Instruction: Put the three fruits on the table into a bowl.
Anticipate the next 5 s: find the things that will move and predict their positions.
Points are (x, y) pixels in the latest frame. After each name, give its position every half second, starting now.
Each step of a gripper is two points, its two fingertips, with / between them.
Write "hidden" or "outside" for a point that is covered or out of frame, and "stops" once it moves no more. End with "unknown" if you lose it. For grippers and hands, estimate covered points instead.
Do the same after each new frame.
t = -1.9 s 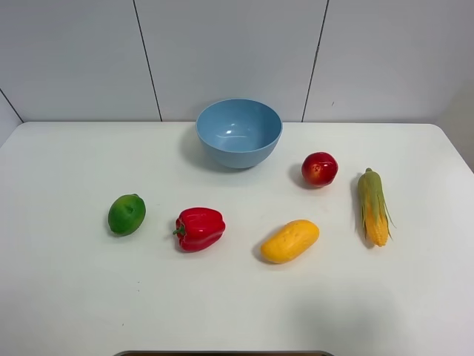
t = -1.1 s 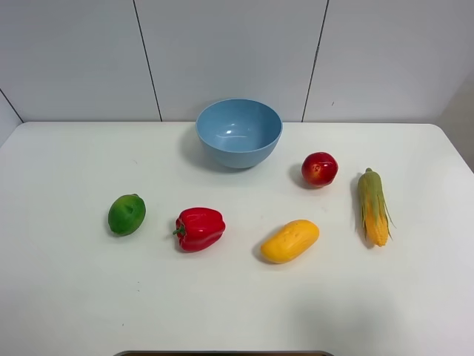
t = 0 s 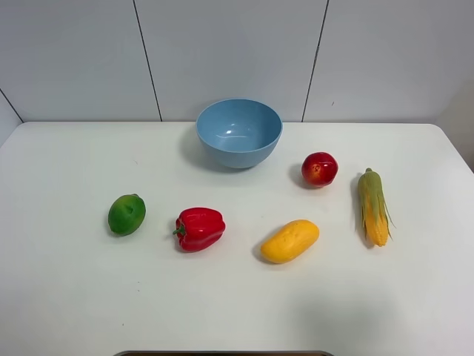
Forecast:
black robot gripper: outside outside outside (416, 79)/(458, 85) (353, 108)/(401, 113) (311, 138)/(360, 141) (306, 154)/(353, 156) (302, 167)/(346, 169) (299, 175)/(341, 177) stops

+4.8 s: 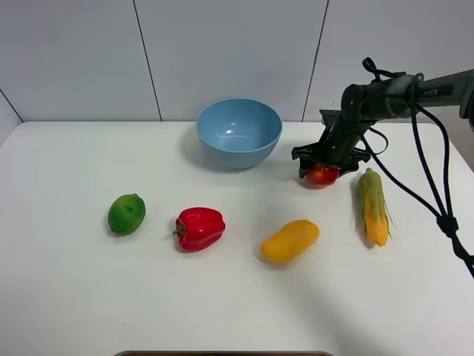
red apple: (321, 169) (321, 169) (327, 154) (335, 123) (319, 83) (288, 90) (257, 97) (242, 114) (240, 129) (238, 133) (239, 134)
black robot gripper: (301, 177)/(338, 177) (301, 177)/(338, 177) (305, 162)/(345, 160) (310, 133)/(354, 128) (290, 92)/(338, 85) (262, 98)/(304, 91) (235, 104)/(269, 96) (223, 121)/(253, 112) (223, 137)/(251, 128) (222, 141)/(251, 132) (219, 137)/(253, 127)

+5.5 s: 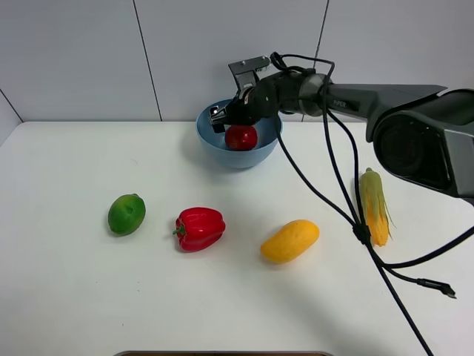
black robot gripper: (217, 132)/(259, 121) (218, 97)/(272, 78) (247, 82)/(285, 56) (247, 105)/(271, 95) (256, 150)/(273, 134) (286, 204)/(284, 175) (311, 240)/(298, 204) (312, 253)/(298, 215) (309, 258)/(296, 220) (306, 263)/(293, 225) (305, 265)/(291, 228)

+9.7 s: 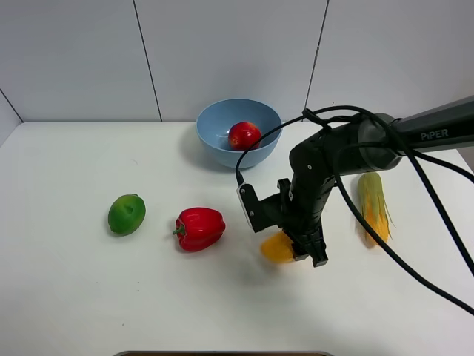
red apple: (244, 137) (244, 137) (244, 137) (244, 137) (244, 137) (244, 137) (244, 137) (245, 137) (246, 137) (252, 138) (254, 138)
yellow mango: (290, 243) (293, 211) (295, 172) (286, 112) (268, 50) (235, 71) (230, 110) (227, 124) (224, 138) (226, 143) (227, 143)
black robot gripper: (298, 260)/(290, 233) (300, 230)/(294, 200) (298, 194)/(298, 162) (280, 136)/(297, 106) (254, 69)/(284, 49) (221, 83)/(246, 69) (218, 119)/(241, 108) (218, 129)/(244, 114) (218, 139)/(247, 120) (218, 135)/(248, 114) (226, 95)/(260, 74)

